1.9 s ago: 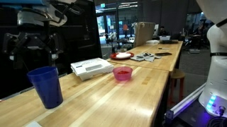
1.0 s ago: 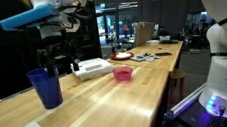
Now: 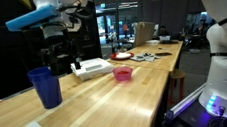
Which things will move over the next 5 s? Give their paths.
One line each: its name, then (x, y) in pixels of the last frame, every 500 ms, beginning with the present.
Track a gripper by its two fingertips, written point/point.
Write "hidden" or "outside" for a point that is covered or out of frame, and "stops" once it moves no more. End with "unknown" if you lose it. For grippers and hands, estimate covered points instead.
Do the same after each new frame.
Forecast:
blue plastic cup: (46, 87) (46, 87) (46, 87) (46, 87) (46, 87) (46, 87) (46, 87) (46, 87) (42, 90) (48, 89) (62, 86)
gripper: (79, 70)/(58, 75) (83, 61)/(63, 68) (81, 53)/(62, 58) (74, 53)/(55, 56) (66, 54)/(44, 56) (62, 62)/(39, 65) (59, 68)/(35, 71) (60, 73)/(36, 77) (59, 81)/(47, 84) (60, 77)/(58, 77) (70, 69)/(68, 69)

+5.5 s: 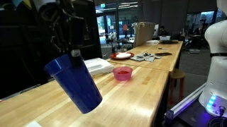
blue plastic cup: (75, 83) (88, 87) (121, 74) (128, 64) (135, 57) (136, 57) (134, 52) (131, 46) (128, 41) (126, 43) (124, 45)
gripper: (79, 67)/(78, 67) (87, 74)/(86, 74) (119, 66)/(119, 66) (133, 50)/(132, 50) (133, 50)/(133, 50) (134, 51)/(133, 51) (134, 48)/(133, 48) (136, 42)/(135, 42) (129, 40)/(128, 39) (127, 42)/(127, 42) (124, 45)/(124, 45)

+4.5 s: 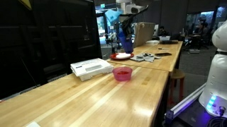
blue plastic cup: (126, 42) (124, 45) (122, 48) (121, 50) (122, 53) (122, 56) (123, 57) (123, 58) stops
gripper: (127, 42)/(127, 41) (124, 45)/(124, 44) (123, 47)/(122, 47) (123, 49)/(122, 48) (123, 53)/(123, 53) (125, 56)/(124, 56) (125, 58)/(125, 57) (126, 60)/(125, 57) (129, 62)/(124, 56) (129, 61)/(124, 55) (128, 50)/(121, 44)

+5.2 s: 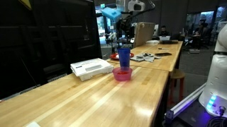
gripper: (128, 44)/(120, 38) (128, 42)/(120, 36) (127, 45)/(119, 39) (125, 47)/(116, 40) (120, 58)/(111, 51) (120, 72)/(111, 65) (131, 75)/(123, 69) (139, 72)/(132, 67) (136, 73)/(129, 66) (131, 75)/(125, 68) (130, 80)/(125, 74)

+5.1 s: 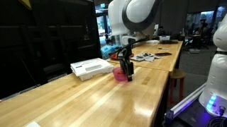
pink bowl with red pieces: (122, 73) (122, 73) (121, 72) (119, 65) (117, 57) (115, 49) (113, 46) (112, 45) (109, 42) (108, 40) (109, 40)
gripper: (130, 81)/(126, 76) (128, 81)/(128, 80) (125, 75)/(124, 75) (124, 69)/(124, 69) (122, 58)/(121, 58) (119, 52)/(118, 52) (117, 50)/(117, 50) (115, 49)/(115, 48) (112, 46)/(112, 45) stops

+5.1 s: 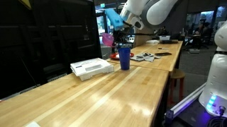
pink bowl with red pieces: (109, 40) (108, 39) (107, 38) (109, 39) (110, 40) (111, 39) (110, 35) stops
gripper: (113, 46)/(113, 46) (113, 46)/(113, 46) (111, 44)/(110, 44) (109, 44)/(109, 44) (112, 46)/(112, 46) (113, 44)/(113, 44) (112, 40)/(112, 40) (111, 37)/(111, 37) (111, 38)/(111, 37) (111, 38)/(111, 38) (112, 40)/(112, 40)

